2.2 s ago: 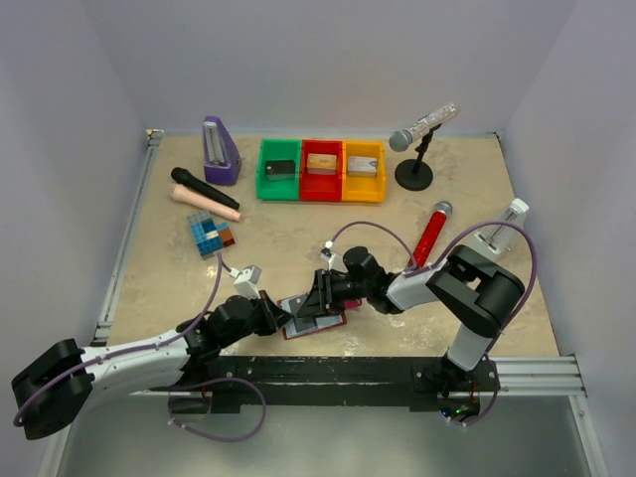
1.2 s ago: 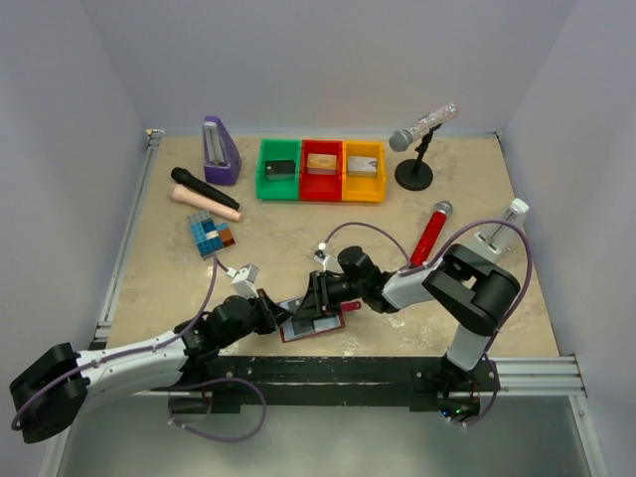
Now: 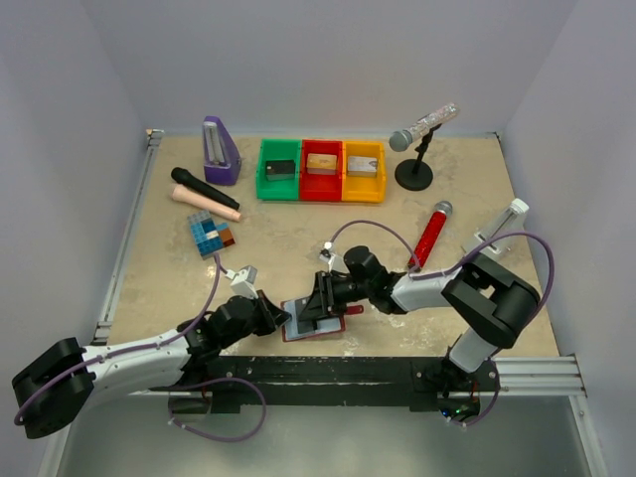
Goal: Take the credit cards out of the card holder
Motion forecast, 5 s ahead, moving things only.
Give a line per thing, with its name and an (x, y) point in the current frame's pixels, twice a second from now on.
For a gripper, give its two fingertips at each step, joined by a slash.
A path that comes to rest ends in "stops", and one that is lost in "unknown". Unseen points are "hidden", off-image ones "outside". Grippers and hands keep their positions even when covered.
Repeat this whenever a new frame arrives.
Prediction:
black credit card: (306, 317) (308, 317) (309, 317) (310, 317) (311, 317) (312, 316) (316, 315) (318, 314) (319, 313) (324, 312) (334, 306)
robot's right gripper: (299, 319)/(305, 320) (302, 318)/(308, 319) (304, 319)/(309, 320) (304, 320)/(310, 321) (302, 319)/(308, 320) (305, 319)/(311, 320) (310, 318)/(315, 318) (314, 318)/(317, 318) (317, 318)/(318, 318) (323, 317)/(323, 317) (335, 314)/(335, 314)

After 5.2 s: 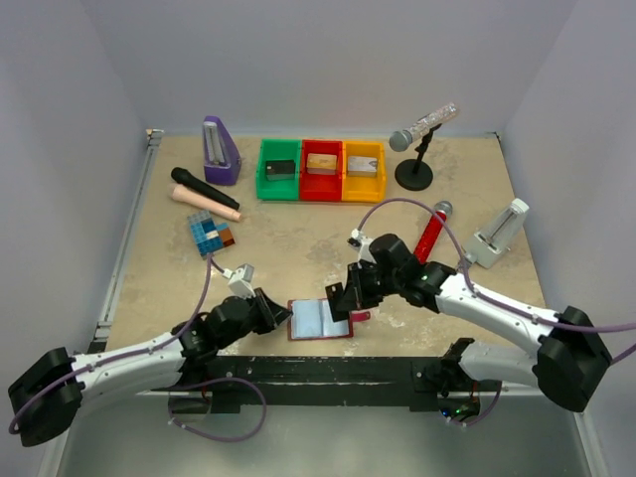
black credit card: (337, 302) (337, 314) (333, 332) (332, 340) (332, 341) (328, 335) (305, 292) (282, 250) (270, 227) stops
robot's left gripper: (290, 312)/(292, 311) (293, 300)/(304, 307) (312, 315)/(314, 333) (316, 328)/(316, 335) (316, 334)/(316, 335) (314, 332)/(314, 332) (282, 256)/(282, 256) (265, 226)/(265, 226) (263, 225)/(263, 225) (258, 222)/(260, 220) (255, 221)/(260, 217)
robot's right gripper: (338, 307)/(338, 307) (340, 320)/(340, 320) (337, 347)/(337, 347) (334, 346)/(334, 346) (334, 347)/(334, 347) (336, 344)/(339, 330) (359, 311)/(370, 296) (350, 316)/(361, 304) (349, 318)/(359, 306) stops

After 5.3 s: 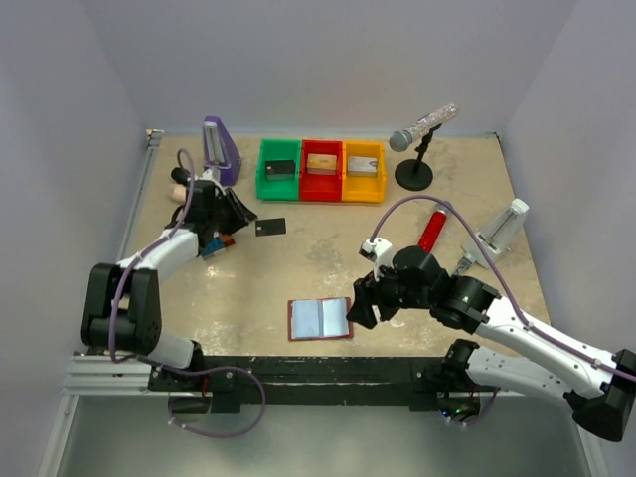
robot's left gripper: (250, 222)/(257, 217) (256, 267)/(280, 255) (268, 309)/(293, 301) (267, 312)/(292, 301) (283, 306)/(305, 299) (295, 313)/(316, 309) (293, 315)/(314, 311) (291, 318)/(311, 314) (285, 315)/(306, 310) (287, 318)/(307, 315) (290, 316)/(309, 314)
robot's right gripper: (347, 315)/(363, 301) (353, 311)/(375, 304) (359, 318)/(374, 316) (360, 315)/(360, 315) (355, 320)/(355, 320) stops

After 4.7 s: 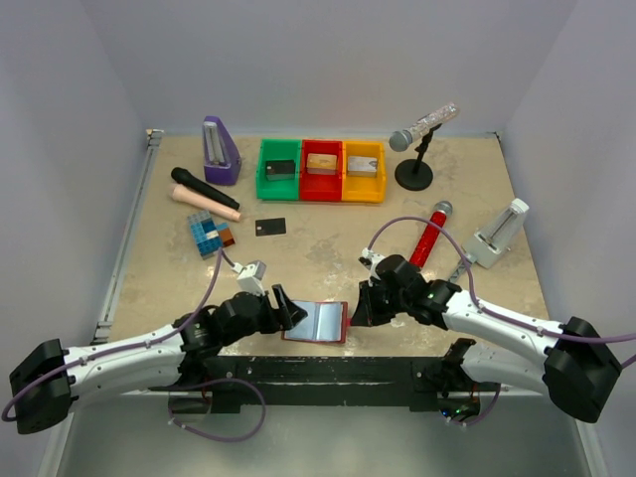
robot's left gripper: (286, 315)/(306, 312) (292, 317)/(311, 315) (291, 319)/(311, 317) (300, 321)/(318, 321) (304, 320)/(321, 320) (292, 315)/(310, 313) (289, 310)/(291, 310) (295, 306)/(295, 306) (295, 313)/(295, 313) stops
robot's right gripper: (353, 322)/(353, 322) (353, 323)/(353, 323) (353, 324)/(353, 324) (352, 325)/(352, 325) (352, 325)/(352, 325) (356, 323)/(365, 321) (331, 308)/(337, 306) (311, 320)/(317, 320) stops

